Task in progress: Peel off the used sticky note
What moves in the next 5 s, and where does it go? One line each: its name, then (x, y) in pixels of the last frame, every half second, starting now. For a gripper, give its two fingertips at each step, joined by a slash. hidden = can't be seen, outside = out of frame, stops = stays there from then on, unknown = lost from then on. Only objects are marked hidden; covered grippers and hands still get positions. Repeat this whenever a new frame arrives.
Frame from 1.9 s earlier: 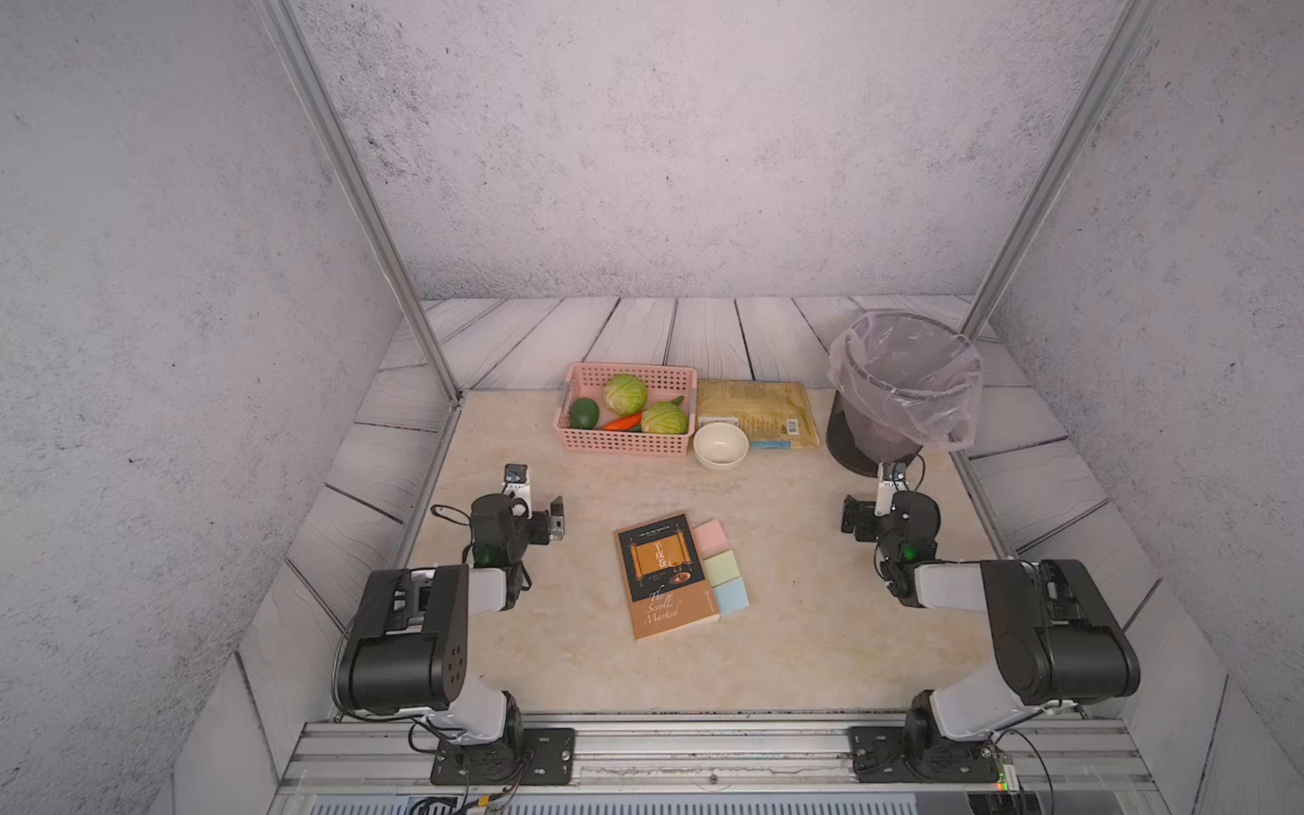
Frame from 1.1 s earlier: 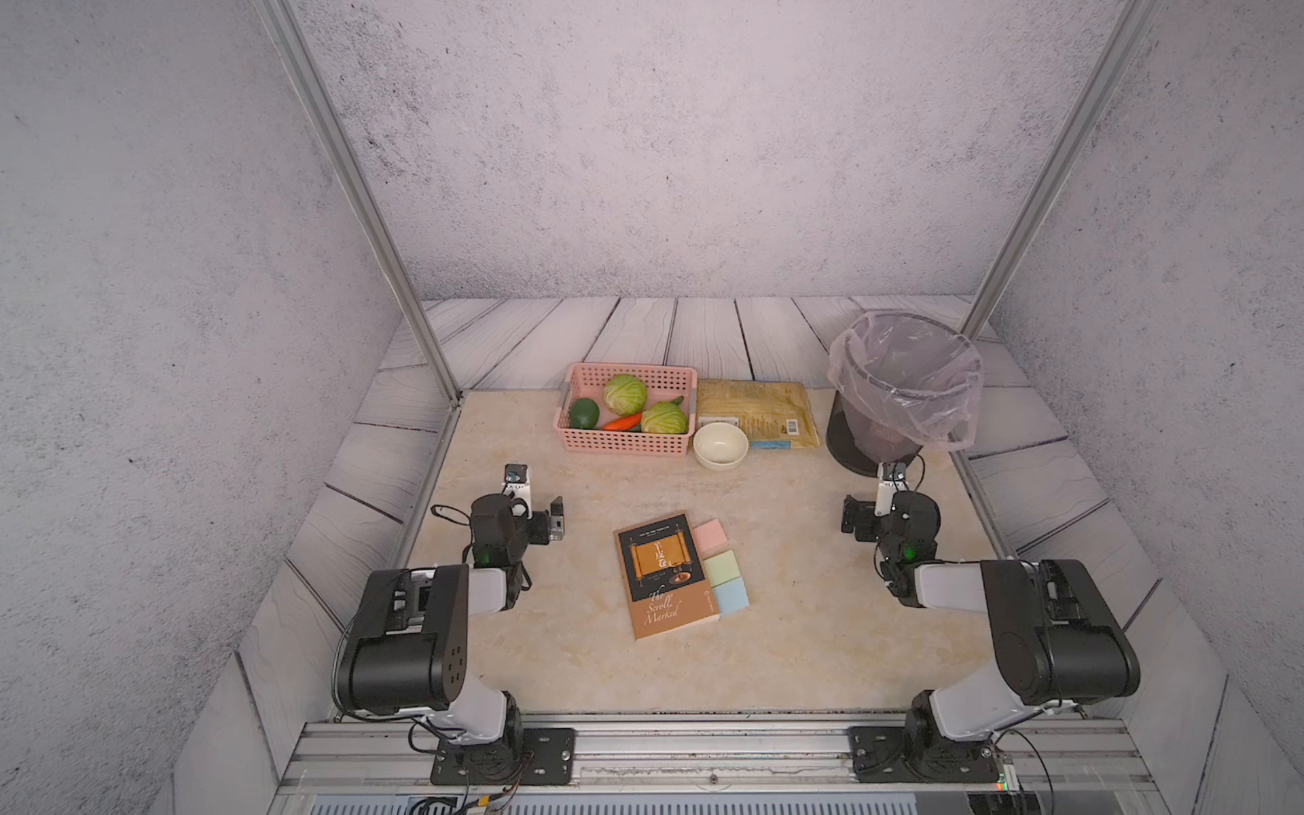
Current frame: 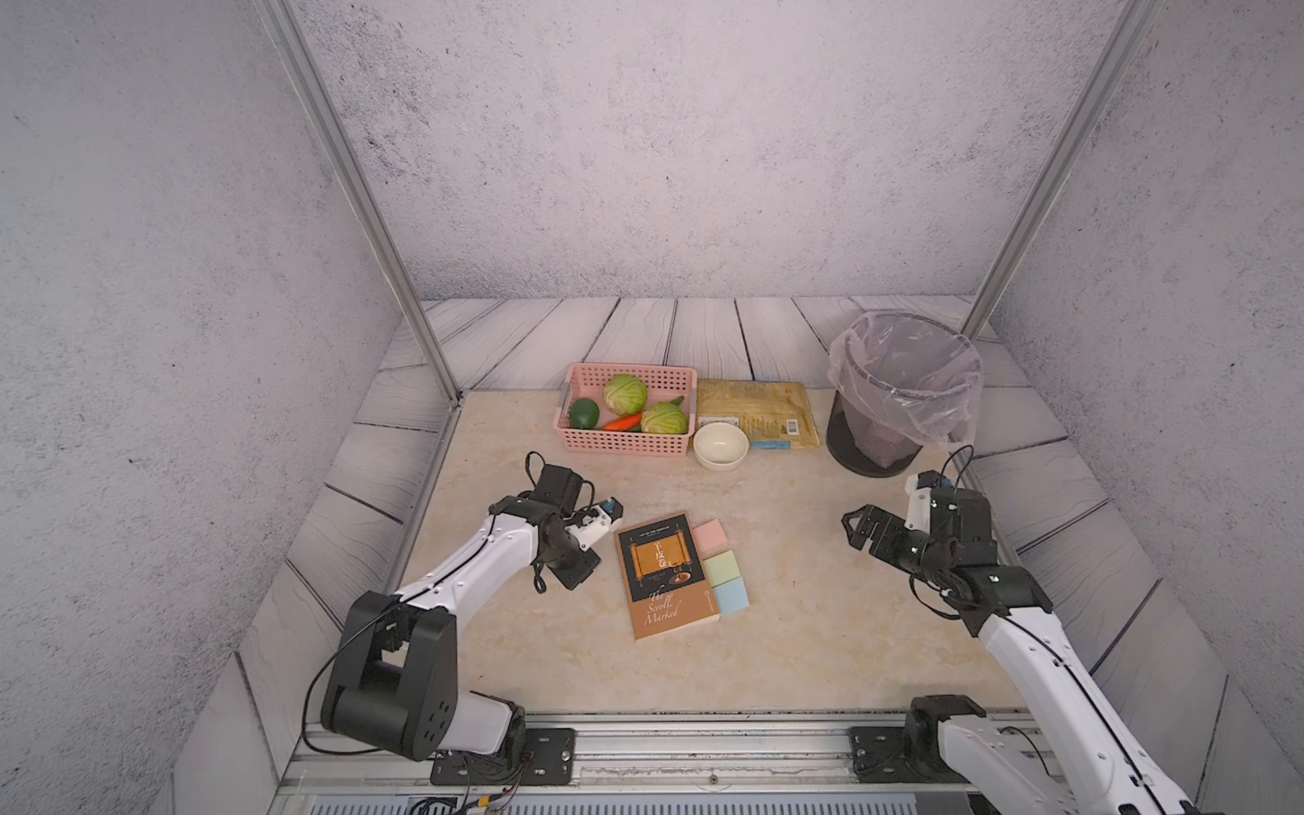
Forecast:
orange and black paperback book: (664, 575) (664, 575) (670, 573) (678, 577) (678, 577) (687, 577) stops
blue sticky note: (731, 595) (731, 595) (731, 601) (738, 619) (738, 619) (747, 613) stops
green sticky note: (721, 566) (721, 566) (725, 573) (738, 589) (738, 589) hidden hidden hidden hidden hidden hidden
pink sticky note: (709, 538) (709, 538) (717, 542) (738, 556) (738, 556) (740, 550) stops
robot's left gripper: (584, 567)/(584, 568) (608, 564)/(609, 565) (626, 556)/(627, 557) (643, 551)/(644, 553) (622, 579)/(623, 581) (642, 594)/(643, 595) (638, 577)/(644, 585) (626, 568)/(637, 580) (636, 570)/(647, 581) stops
robot's right gripper: (845, 518)/(890, 540) (827, 538)/(872, 556) (796, 557)/(842, 566) (762, 573)/(803, 577) (730, 587)/(756, 587) (723, 586)/(748, 588) (722, 595)/(748, 598) (718, 597)/(742, 600) stops

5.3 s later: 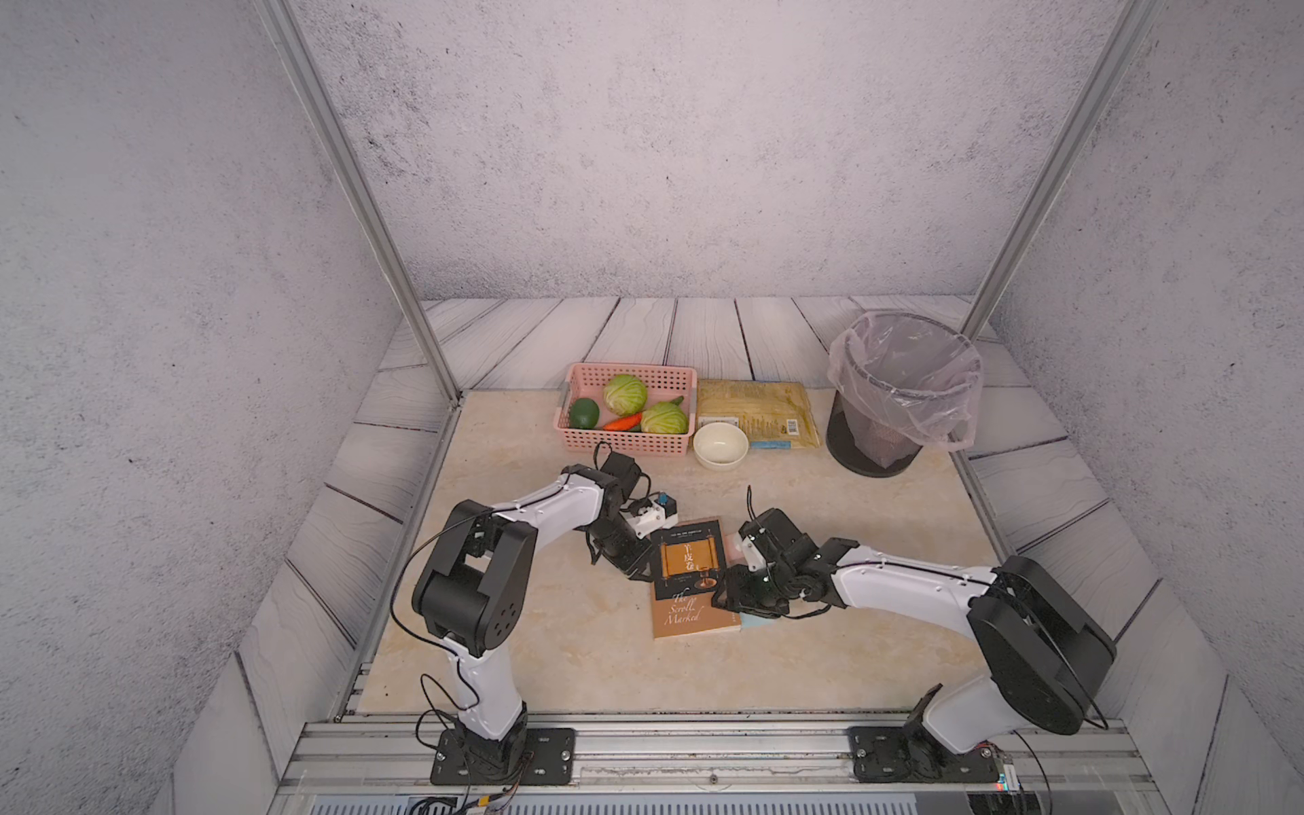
blue sticky note: (754, 609) (754, 610) (754, 611) (752, 611) (750, 611) (745, 611) (737, 610) (732, 604) stops
robot's left gripper: (643, 571)/(653, 580) (643, 572)/(653, 581) (641, 562)/(653, 572) (634, 538)/(650, 549) (646, 526)/(662, 533) (659, 518)/(677, 523) (656, 520)/(679, 522) (650, 518)/(681, 522) (636, 517)/(682, 523) (634, 491)/(678, 491) (634, 500)/(677, 494)
robot's right gripper: (712, 603)/(735, 607) (708, 599)/(729, 604) (698, 593)/(717, 596) (682, 602)/(700, 602) (696, 591)/(705, 590) (697, 592)/(697, 592) (680, 589)/(681, 589) (678, 586)/(679, 586) (685, 585)/(686, 585) (676, 587)/(677, 587) (672, 585)/(673, 585)

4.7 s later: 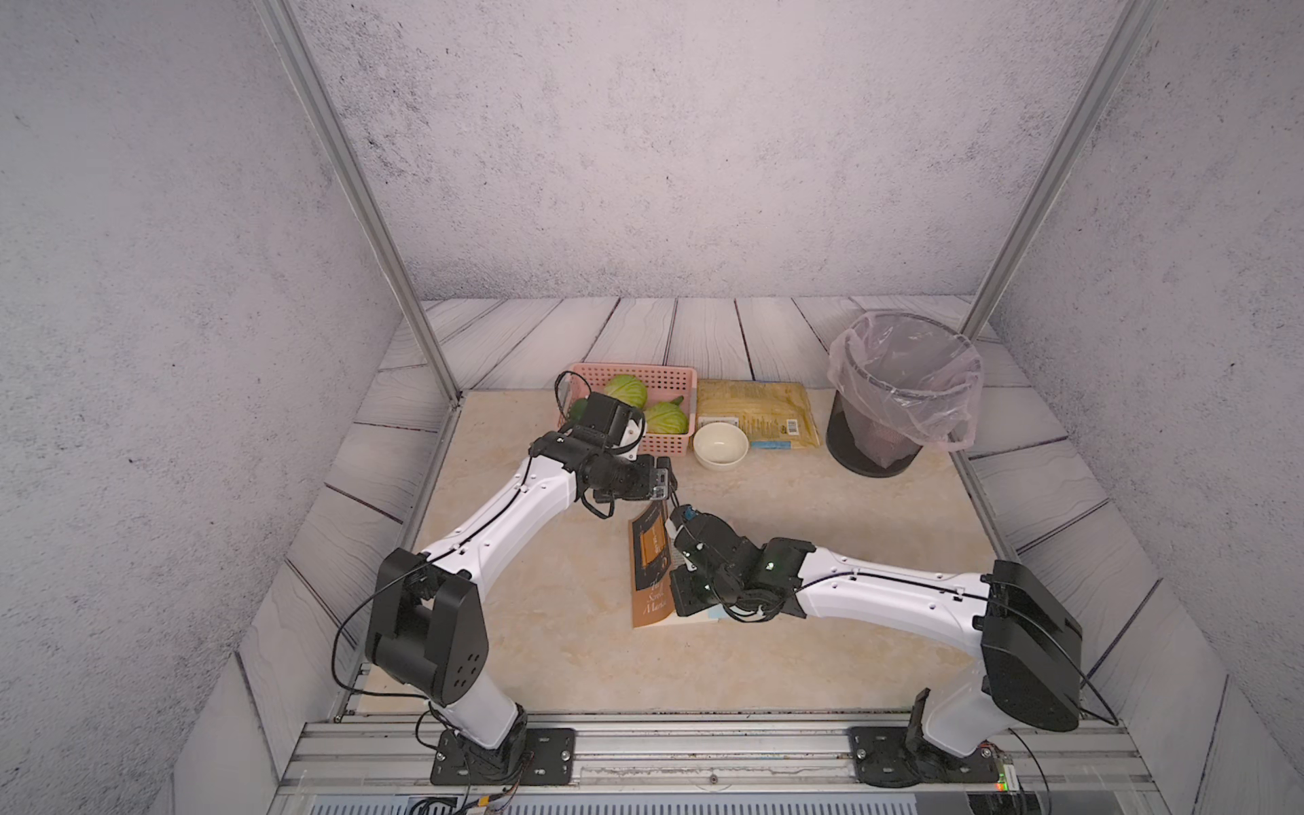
blue sticky note: (723, 605) (723, 605) (729, 607) (736, 609) (725, 644) stops
robot's left gripper: (631, 488)/(675, 485) (636, 505)/(678, 500) (645, 514)/(672, 511) (652, 514)/(654, 514) (654, 529)/(656, 529) (635, 527)/(636, 527) stops
robot's right gripper: (673, 586)/(674, 586) (670, 584)/(670, 584) (666, 581)/(667, 580) (663, 584)/(681, 576) (733, 588)/(759, 584) (743, 641)/(764, 644) (728, 641)/(747, 644) (727, 646)/(747, 650) (726, 651)/(743, 654) stops

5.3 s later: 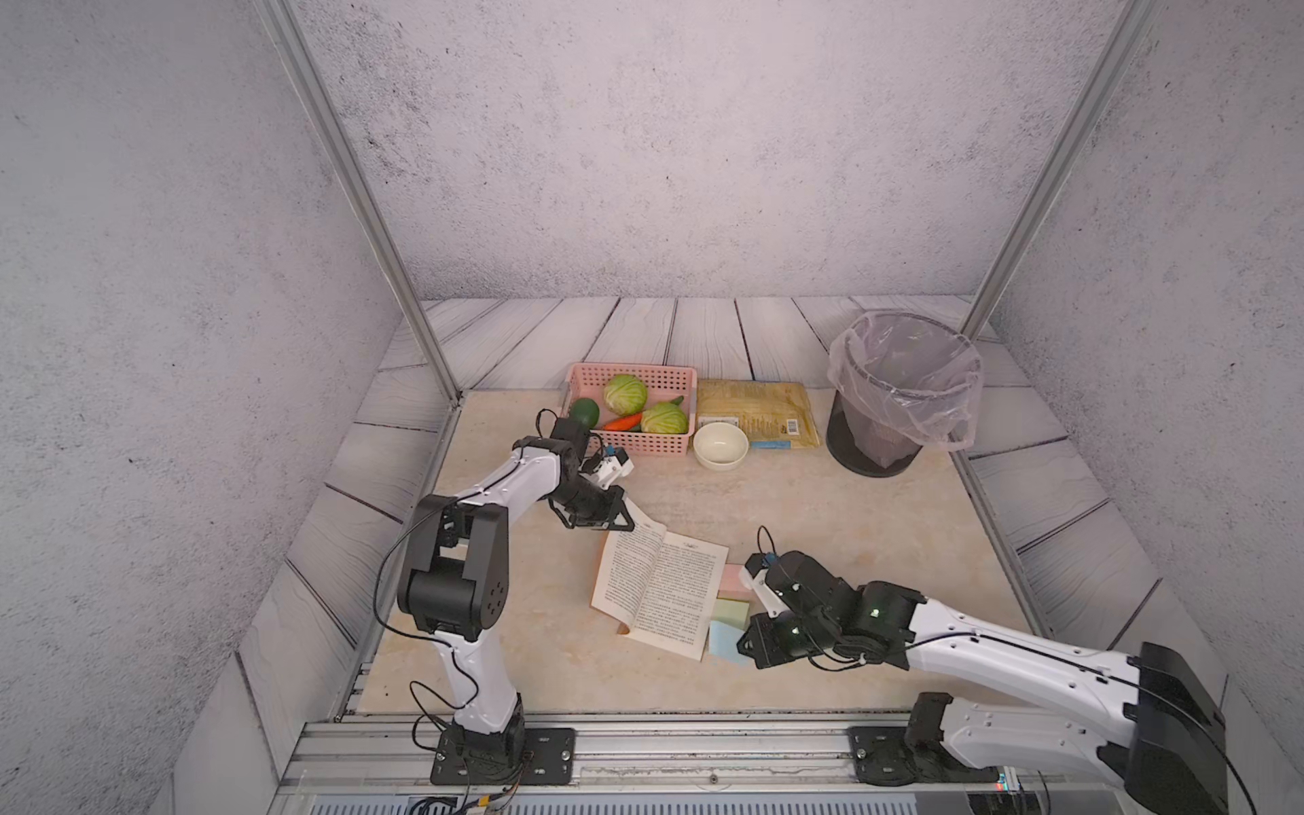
blue sticky note: (729, 642) (799, 499) (892, 361) (915, 318) hidden hidden hidden hidden hidden hidden hidden
robot's right gripper: (740, 646)/(740, 646) (808, 507)/(809, 507) (909, 359)/(909, 359) (912, 334)/(917, 338) (908, 329)/(939, 352) (843, 401)/(877, 417) (715, 595)/(745, 600) (685, 603)/(715, 611) (683, 606)/(713, 616) stops

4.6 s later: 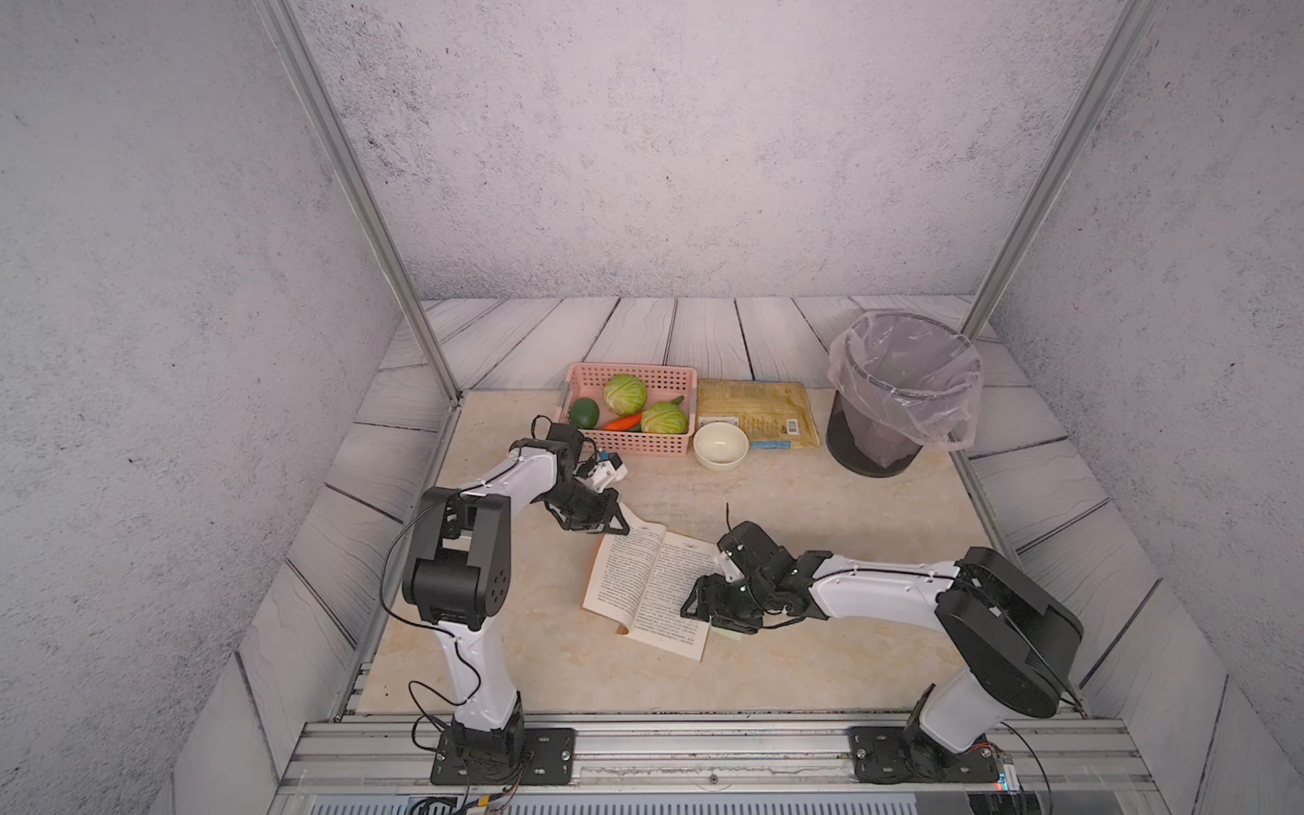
robot's right gripper: (682, 613)/(712, 623) (679, 613)/(709, 622) (678, 614)/(708, 623) (677, 613)/(708, 621) (677, 612)/(708, 619) (674, 609)/(705, 617) (676, 609)/(706, 616) (679, 611)/(707, 620) (674, 599)/(698, 607) (673, 602)/(698, 610) (666, 595)/(689, 600)

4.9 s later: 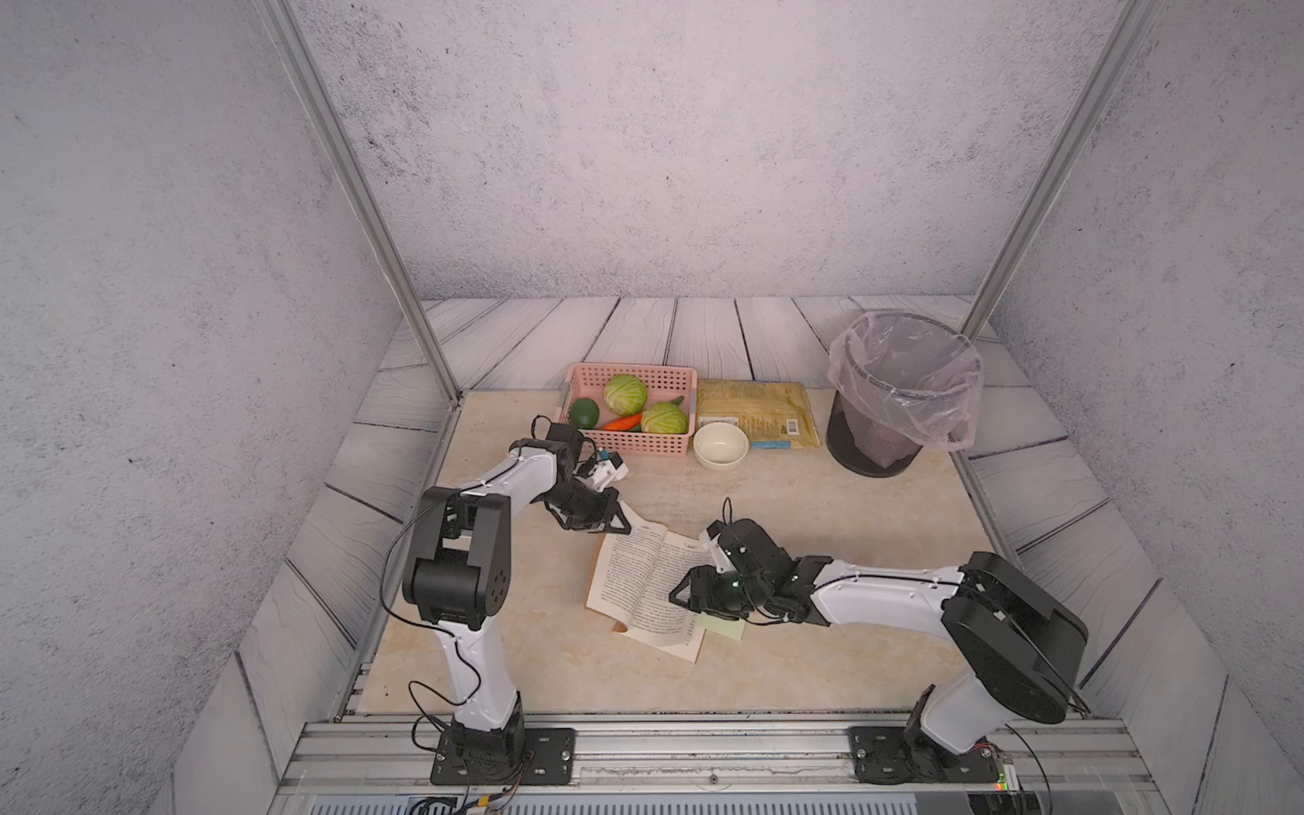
robot's right gripper: (670, 598)/(692, 604) (661, 599)/(688, 606) (668, 597)/(695, 606) (656, 591)/(681, 603) (640, 582)/(665, 592) (629, 577)/(654, 586) (620, 574)/(644, 581) (610, 569)/(635, 576) stops

